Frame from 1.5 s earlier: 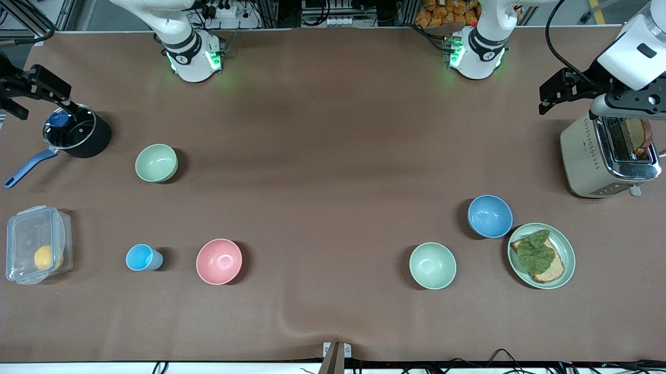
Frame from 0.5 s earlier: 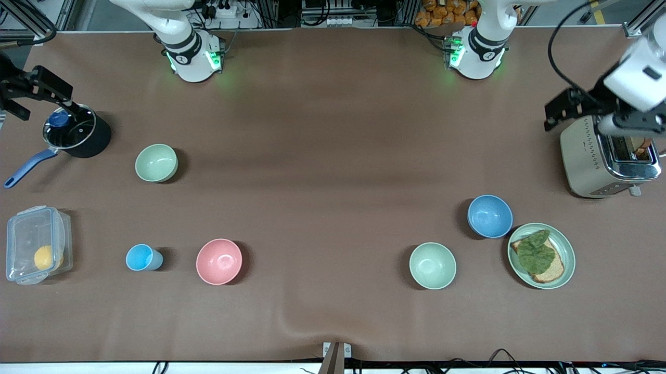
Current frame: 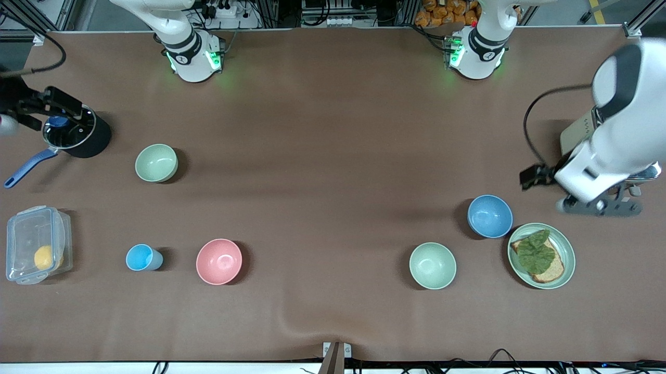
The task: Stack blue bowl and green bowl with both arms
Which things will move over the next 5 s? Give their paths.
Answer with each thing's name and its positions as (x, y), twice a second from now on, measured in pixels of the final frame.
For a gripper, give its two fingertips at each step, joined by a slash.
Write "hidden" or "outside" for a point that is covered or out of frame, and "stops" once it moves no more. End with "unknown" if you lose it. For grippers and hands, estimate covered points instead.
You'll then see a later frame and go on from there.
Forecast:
green bowl: (156, 163) (156, 163) (156, 163) (156, 163) (156, 163) (156, 163) (157, 163) (164, 165) (196, 165) (248, 160) (300, 156)
blue bowl: (490, 216) (490, 216) (490, 216) (490, 216) (490, 216) (490, 216) (489, 217) (495, 220) (487, 218) (457, 213) (427, 207)
robot's left gripper: (526, 186)/(566, 188) (518, 210)/(553, 211) (503, 206)/(535, 207) (509, 210)/(538, 208) (495, 216)/(522, 214) (493, 217)/(516, 216) (500, 219)/(505, 218) (506, 219)/(508, 218) (510, 215)/(512, 215) (474, 211)/(476, 210) (439, 199)/(441, 198)
robot's right gripper: (43, 126)/(85, 122) (61, 148)/(99, 146) (87, 166)/(121, 164) (108, 173)/(138, 170) (104, 168)/(131, 164) (124, 169)/(145, 166) (139, 167)/(141, 166) (145, 167)/(146, 167) (179, 171)/(180, 171) (237, 165)/(238, 165) (293, 153)/(294, 154)

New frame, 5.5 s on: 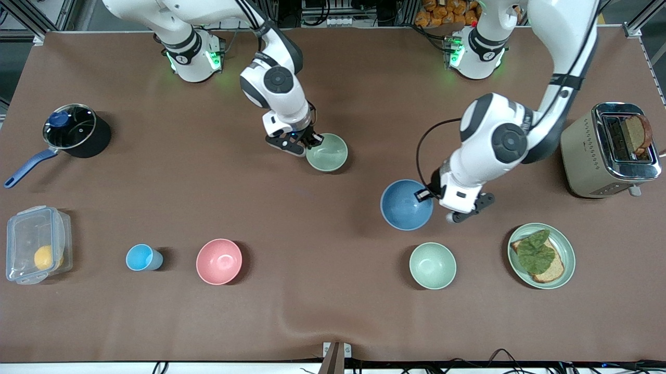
blue bowl: (407, 205) (382, 194) (353, 171) (341, 155) (332, 145) (330, 147) stops
robot's left gripper: (420, 197)/(422, 196) (396, 188)/(398, 187) (369, 167)/(371, 166) (358, 151)/(359, 150) (348, 140)/(350, 140) (336, 139)/(348, 136) (344, 159)/(370, 150) (399, 184)/(429, 172) (469, 183)/(505, 174) (528, 164)/(568, 158) (554, 132)/(598, 127)
robot's right gripper: (309, 147)/(310, 147) (306, 146)/(317, 151) (286, 148)/(310, 162) (278, 157)/(294, 178) (290, 163)/(300, 186) (292, 165)/(299, 189) (295, 163)/(301, 187) (285, 162)/(294, 186) (225, 161)/(239, 186) (165, 155)/(188, 179) (118, 147)/(146, 169)

